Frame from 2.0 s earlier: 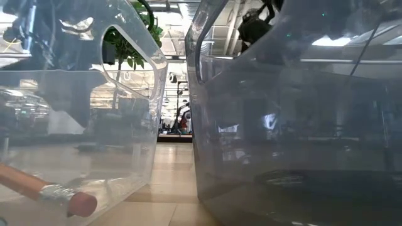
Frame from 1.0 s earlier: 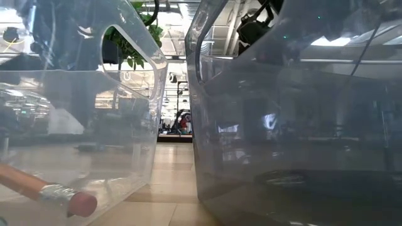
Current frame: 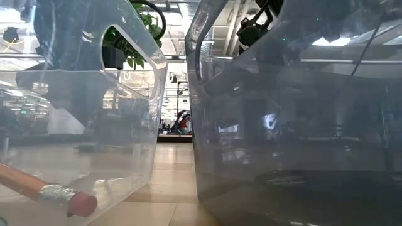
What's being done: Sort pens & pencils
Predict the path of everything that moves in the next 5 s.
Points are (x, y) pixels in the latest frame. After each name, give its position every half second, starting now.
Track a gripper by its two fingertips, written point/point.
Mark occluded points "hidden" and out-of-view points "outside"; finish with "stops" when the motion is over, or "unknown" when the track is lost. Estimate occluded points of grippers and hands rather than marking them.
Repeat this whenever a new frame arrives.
black and clear pen: (104, 148) (104, 148) (100, 148) (100, 148) (102, 147) (123, 117) (155, 67) (177, 30) (178, 21) stops
left gripper: (87, 128)/(55, 109) (88, 129)/(57, 110) (90, 151)/(79, 150) (90, 151)/(79, 150) (92, 151)/(82, 150) (114, 123)/(105, 123) (147, 78)/(140, 79) (168, 47)/(163, 51) (171, 33)/(167, 38) (172, 29)/(168, 34) (172, 29)/(168, 34)
right gripper: (226, 91)/(273, 97) (226, 91)/(273, 97) (226, 92)/(273, 99) (226, 92)/(273, 99) (226, 92)/(273, 98) (220, 79)/(256, 87) (209, 58)/(228, 69) (209, 32)/(206, 45) (196, 5)/(201, 18) (181, 1)/(192, 9) (178, 1)/(188, 7)

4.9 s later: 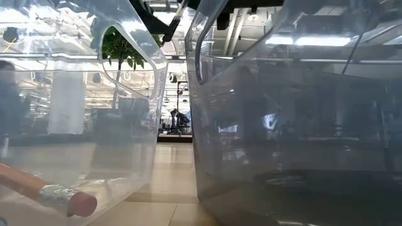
black and clear pen: (178, 18) (178, 19) (182, 28) hidden hidden hidden (378, 51) hidden hidden hidden (363, 188)
left gripper: (172, 29)/(168, 34) (172, 30)/(168, 35) (171, 36)/(155, 15) (142, 69)/(126, 60) (132, 81)/(114, 87) (128, 83)/(113, 89) (124, 85)/(112, 92) (123, 87)/(110, 93) (122, 88)/(108, 94) (107, 70)/(93, 70) (97, 57)/(84, 54)
right gripper: (178, 1)/(188, 7) (177, 2)/(188, 6) (177, 9)/(186, 15) (204, 36)/(210, 38) outside outside (333, 70)/(325, 69) (323, 69)/(315, 68) (314, 68)/(304, 68) (250, 29)/(253, 37) (218, 16)/(229, 27)

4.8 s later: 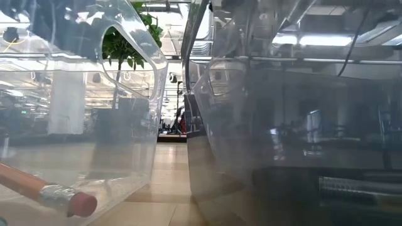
left gripper: (98, 59)/(85, 56) (95, 54)/(82, 51) (92, 49)/(79, 45) (79, 54)/(65, 52) (52, 74)/(37, 79) (24, 93)/(9, 106) (15, 111)/(2, 119) (9, 129)/(0, 129) (3, 144)/(0, 141) (0, 154)/(0, 153) (0, 155)/(0, 155)
right gripper: (212, 6)/(223, 19) (227, 29)/(238, 38) (242, 53)/(252, 57) (251, 67)/(261, 69) stops

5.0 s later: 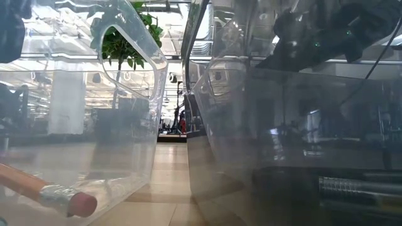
orange pencil with eraser: (9, 155) (20, 154) (35, 149) (51, 142) (66, 126) (72, 96) (75, 19) hidden hidden (43, 69) (48, 86)
clear plastic bin: (79, 113) (79, 113) (79, 113) (79, 113) (79, 113) (79, 113) (79, 113) (79, 113) (76, 113) (66, 113) (68, 114)
left gripper: (0, 155)/(0, 155) (1, 155)/(0, 155) (7, 150)/(2, 151) (14, 144)/(4, 147) (29, 133)/(19, 137) (39, 108)/(30, 112) (45, 38)/(38, 42) (64, 18)/(54, 20) (76, 37)/(62, 40) (92, 56)/(83, 64) (104, 44)/(92, 48)
right gripper: (252, 68)/(263, 70) (252, 68)/(263, 70) (250, 64)/(260, 71) (247, 60)/(258, 72) (247, 61)/(258, 72) (248, 62)/(258, 72) (250, 63)/(259, 72) (250, 64)/(259, 72) (251, 67)/(260, 72) (253, 65)/(263, 70) (258, 57)/(270, 64)

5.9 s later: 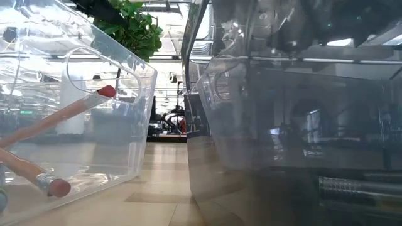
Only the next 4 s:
left gripper: (126, 24)/(108, 18) (79, 40)/(65, 29) (83, 50)/(59, 52) (106, 62)/(73, 67) (108, 64)/(75, 69) stops
right gripper: (267, 43)/(283, 51) (297, 42)/(319, 58) (309, 48)/(333, 69) (310, 53)/(333, 74) (309, 59)/(333, 75) stops

